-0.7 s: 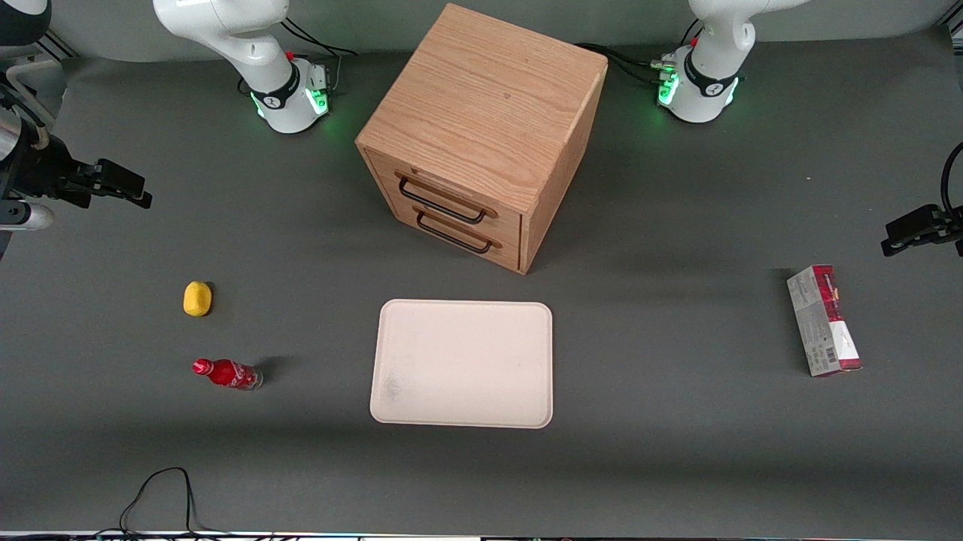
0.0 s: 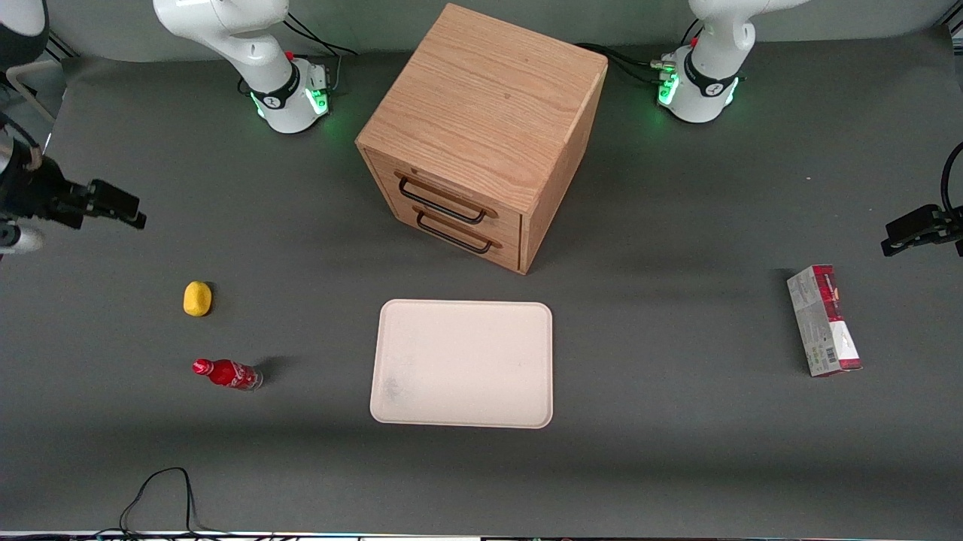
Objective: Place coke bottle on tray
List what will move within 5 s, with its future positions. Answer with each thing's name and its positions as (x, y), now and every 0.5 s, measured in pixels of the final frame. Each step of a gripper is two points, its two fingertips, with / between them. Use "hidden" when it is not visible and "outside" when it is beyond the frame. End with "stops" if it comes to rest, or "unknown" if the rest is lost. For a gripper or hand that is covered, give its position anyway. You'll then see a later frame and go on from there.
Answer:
red coke bottle: (229, 374) (229, 374) (229, 374) (229, 374) (228, 374) (209, 358) (252, 326) (346, 363) (384, 386) stops
gripper: (85, 226)/(143, 226) (124, 328)/(179, 326) (163, 370)/(211, 365) (185, 370)/(228, 366) (204, 370)/(219, 369) (182, 361)/(199, 358) (208, 313)/(228, 309) (333, 358)/(350, 355) (366, 384)/(381, 381) (357, 389)/(394, 383) (306, 368)/(358, 365)

